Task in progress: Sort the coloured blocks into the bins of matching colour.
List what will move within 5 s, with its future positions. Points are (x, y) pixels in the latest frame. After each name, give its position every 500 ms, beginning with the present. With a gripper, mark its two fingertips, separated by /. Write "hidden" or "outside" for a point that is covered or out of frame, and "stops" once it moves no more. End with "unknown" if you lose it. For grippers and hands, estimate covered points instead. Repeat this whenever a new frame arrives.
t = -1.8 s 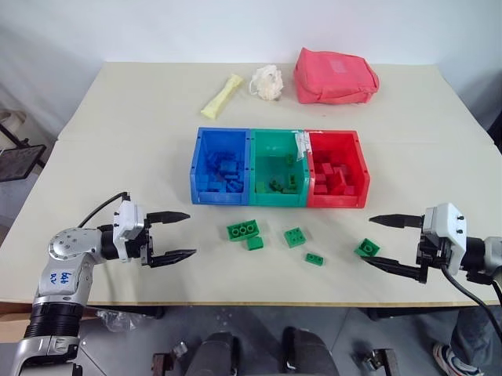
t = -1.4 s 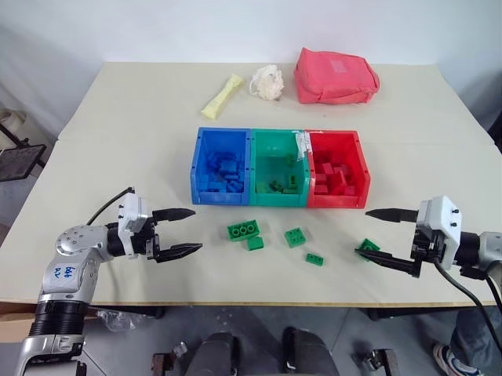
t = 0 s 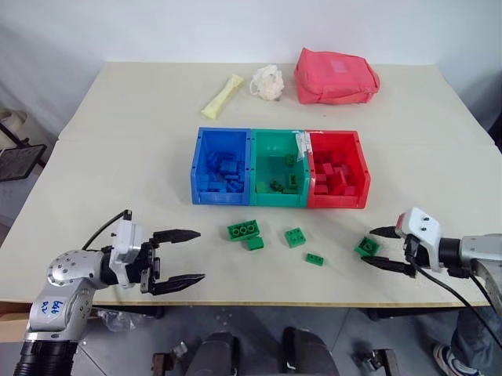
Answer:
green square block: (367, 248) (340, 198) (284, 179) (273, 160) (273, 156) stops
small narrow green block: (314, 259) (314, 259) (314, 259) (314, 259) (314, 259) (314, 259) (313, 257) (311, 246) (300, 203) (293, 189) (285, 174)
left gripper: (201, 234)/(206, 275) (207, 225)/(212, 264) (212, 216)/(218, 254) (214, 213)/(219, 252) (216, 216)/(219, 254) (217, 225)/(219, 264) (213, 236)/(218, 278) (214, 231)/(219, 272) (215, 224)/(221, 265) (216, 219)/(221, 258) (217, 213)/(221, 252)
right gripper: (369, 232)/(361, 258) (343, 191)/(335, 209) (294, 153)/(282, 176) (298, 162)/(287, 196) (347, 201)/(337, 238) (358, 234)/(351, 272) (321, 243)/(317, 275) (312, 238)/(309, 254) (306, 203)/(302, 218) (316, 200)/(310, 225) (327, 198)/(318, 232)

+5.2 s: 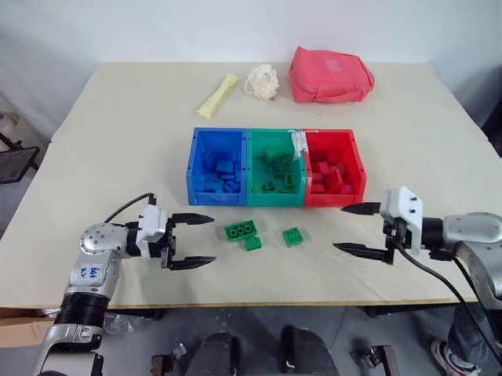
green four-stud block: (294, 237) (294, 237) (294, 237) (293, 227) (282, 197) (262, 164) (265, 161) (265, 161) (268, 161) stops
small green block: (254, 244) (254, 244) (254, 244) (254, 244) (254, 244) (254, 244) (254, 244) (254, 244) (256, 243) (257, 243) (272, 251)
left gripper: (215, 219)/(217, 258) (212, 215)/(218, 253) (209, 211)/(220, 249) (204, 207)/(219, 243) (205, 200)/(222, 235) (210, 189)/(225, 226) (207, 203)/(220, 240) (196, 239)/(206, 275) (216, 232)/(227, 264) (242, 222)/(255, 249) (246, 218)/(256, 234)
right gripper: (340, 209)/(333, 244) (319, 212)/(312, 247) (297, 216)/(290, 249) (287, 212)/(282, 237) (283, 181)/(275, 205) (278, 137)/(263, 170) (293, 167)/(283, 206) (319, 215)/(321, 255) (318, 215)/(318, 254) (315, 213)/(313, 252) (328, 209)/(321, 247)

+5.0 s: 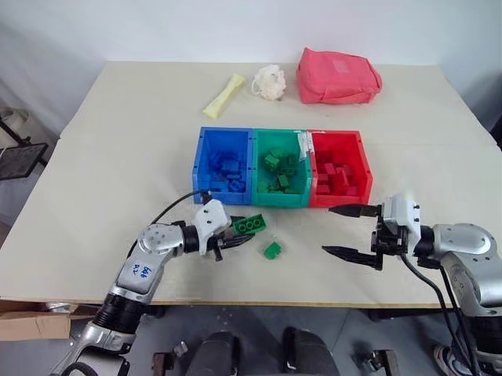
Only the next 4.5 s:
long green block: (249, 226) (281, 157) (275, 174) stops
small green block: (272, 251) (272, 251) (272, 251) (272, 251) (272, 251) (273, 248) (275, 246) (279, 213) (285, 195) (289, 181)
left gripper: (246, 218)/(256, 234) (273, 151)/(289, 167) (282, 145)/(303, 175) (236, 196)/(245, 231) (204, 233)/(210, 271) (245, 230)/(251, 259) (280, 235)/(284, 253) (269, 208)/(275, 228) (242, 199)/(251, 225) (220, 192)/(231, 223)
right gripper: (328, 209)/(321, 247) (355, 175)/(336, 209) (354, 175)/(333, 209) (346, 189)/(333, 226) (344, 201)/(340, 239) (349, 205)/(342, 243) (354, 209)/(346, 246) (362, 206)/(351, 242) (365, 203)/(353, 238) (368, 201)/(355, 235)

